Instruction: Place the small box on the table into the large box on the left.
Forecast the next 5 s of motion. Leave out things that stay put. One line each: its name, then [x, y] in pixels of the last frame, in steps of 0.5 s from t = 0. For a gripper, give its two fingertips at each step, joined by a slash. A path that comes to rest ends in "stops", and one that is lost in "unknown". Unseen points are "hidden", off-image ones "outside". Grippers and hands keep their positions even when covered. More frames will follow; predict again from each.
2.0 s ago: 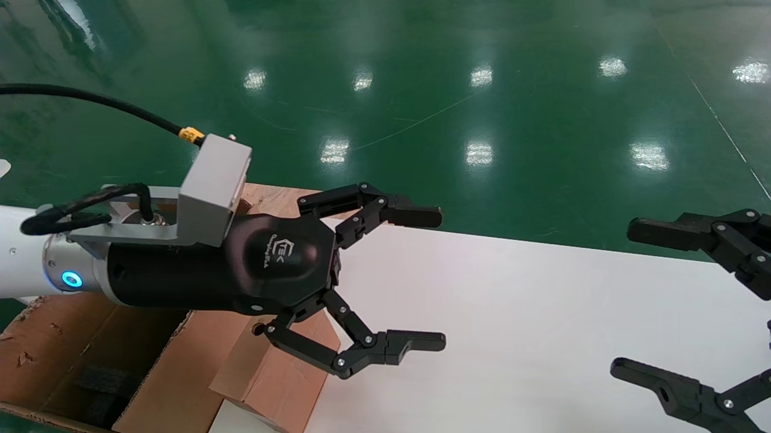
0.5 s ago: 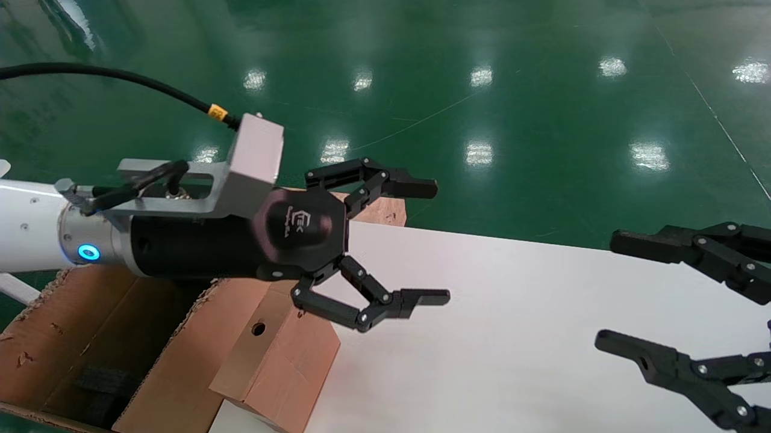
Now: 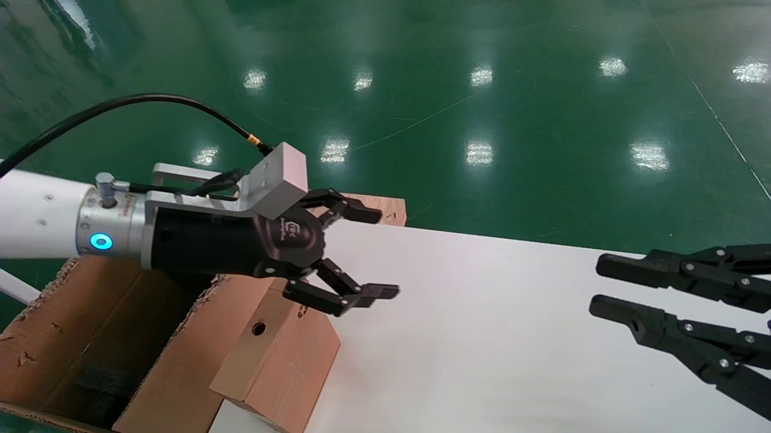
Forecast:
left gripper: [382, 216]/[399, 291] [375, 209]/[393, 280] [331, 214]/[357, 268] [299, 232]/[323, 285] [287, 255]/[306, 312] [290, 285]/[307, 349] [288, 259]/[310, 314] [269, 256]/[293, 314] [277, 273]/[302, 329] [269, 262]/[295, 318] [256, 263]/[284, 319]
right gripper: [598, 265]/[590, 306] [596, 279]/[594, 290] stops

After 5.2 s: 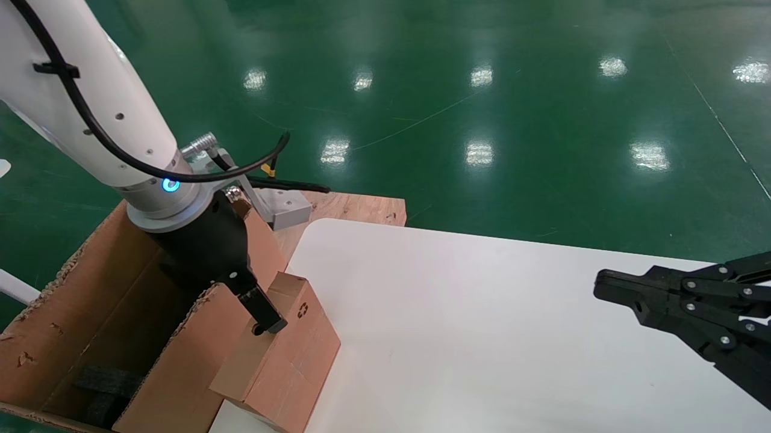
small cardboard box: [277, 354] [278, 354] [277, 354] [277, 354] [277, 354] [275, 356] [283, 339] [283, 224] [193, 108] [105, 170] [123, 254]
left gripper: [253, 272]/[281, 327] [263, 297]/[296, 352] [258, 302]/[289, 356] [259, 303]/[292, 356] [259, 303]/[290, 355] [261, 311]/[286, 351] [271, 301]/[292, 326] [261, 184]/[282, 206] [161, 67]/[181, 85] [80, 128]/[100, 145] [114, 209]/[136, 227]

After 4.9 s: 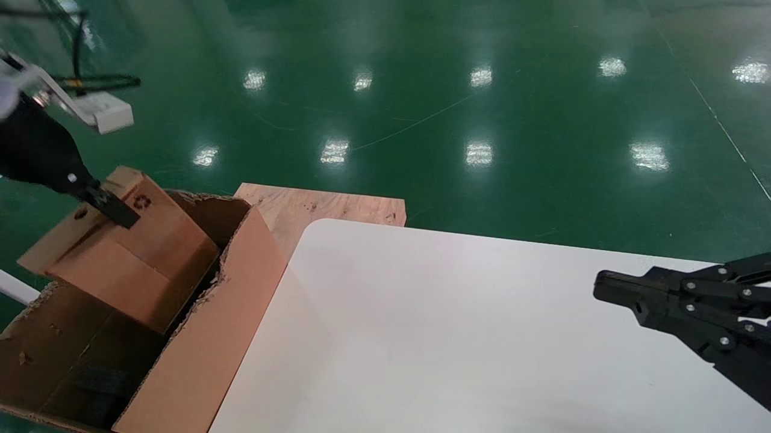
small cardboard box: [123, 250] [122, 271] [113, 281] [104, 284] [90, 284] [87, 296] [79, 293] [81, 282] [77, 296] [76, 309] [74, 302]
left gripper: [113, 204]/[135, 223] [119, 230]/[141, 247] [112, 237]/[134, 254] [104, 240]/[126, 257] [92, 241]/[114, 258] [87, 255]/[111, 272] [82, 251]/[106, 267] [82, 242]/[105, 258] [76, 255]/[101, 270] [61, 275]/[89, 287] [60, 267]/[88, 279]

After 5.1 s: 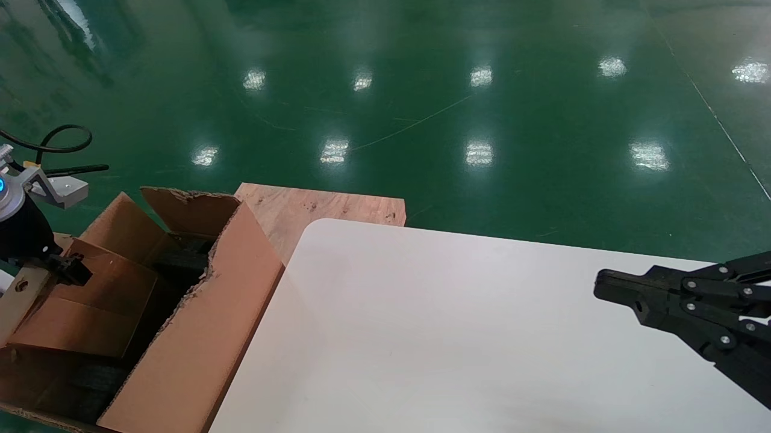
small cardboard box: [73, 301] [78, 300] [125, 315] [161, 327] stops
left gripper: [60, 266]/[88, 278] [65, 266]/[93, 278] [49, 260]/[89, 281] [58, 243]/[104, 271] [176, 185]/[211, 212] [298, 138]/[334, 168] [287, 139]/[324, 168] [278, 140]/[315, 168] [294, 147]/[328, 177] [347, 170]/[376, 208] [388, 189]/[414, 235]
right gripper: [596, 279]/[594, 290] [596, 279]/[594, 290] [601, 262]/[593, 309] [608, 246]/[595, 331] [624, 231]/[607, 357] [630, 229]/[613, 364] stops

